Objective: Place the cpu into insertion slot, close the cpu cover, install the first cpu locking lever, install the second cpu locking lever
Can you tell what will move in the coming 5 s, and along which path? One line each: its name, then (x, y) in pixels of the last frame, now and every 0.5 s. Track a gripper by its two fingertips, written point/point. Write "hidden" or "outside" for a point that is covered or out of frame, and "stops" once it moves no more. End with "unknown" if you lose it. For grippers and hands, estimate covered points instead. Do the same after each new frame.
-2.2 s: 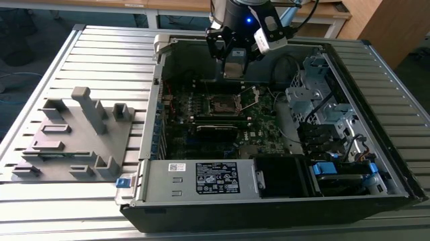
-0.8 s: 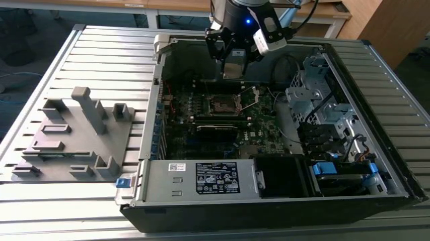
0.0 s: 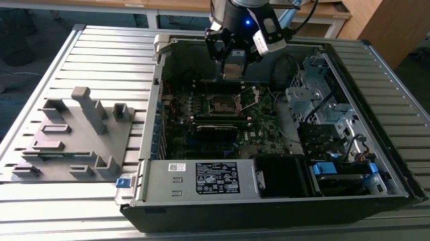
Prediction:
silver square CPU: (232, 72) (232, 72) (232, 72) (232, 73) (232, 74) (231, 76) (231, 78) (230, 80) (229, 82) stops
gripper: (242, 73)/(224, 72) (242, 73)/(224, 73) (242, 73)/(224, 73) (242, 74)/(223, 73) (241, 75)/(223, 74) (241, 76)/(223, 76) (240, 78)/(222, 78) (239, 81)/(222, 80) (237, 83)/(220, 83) stops

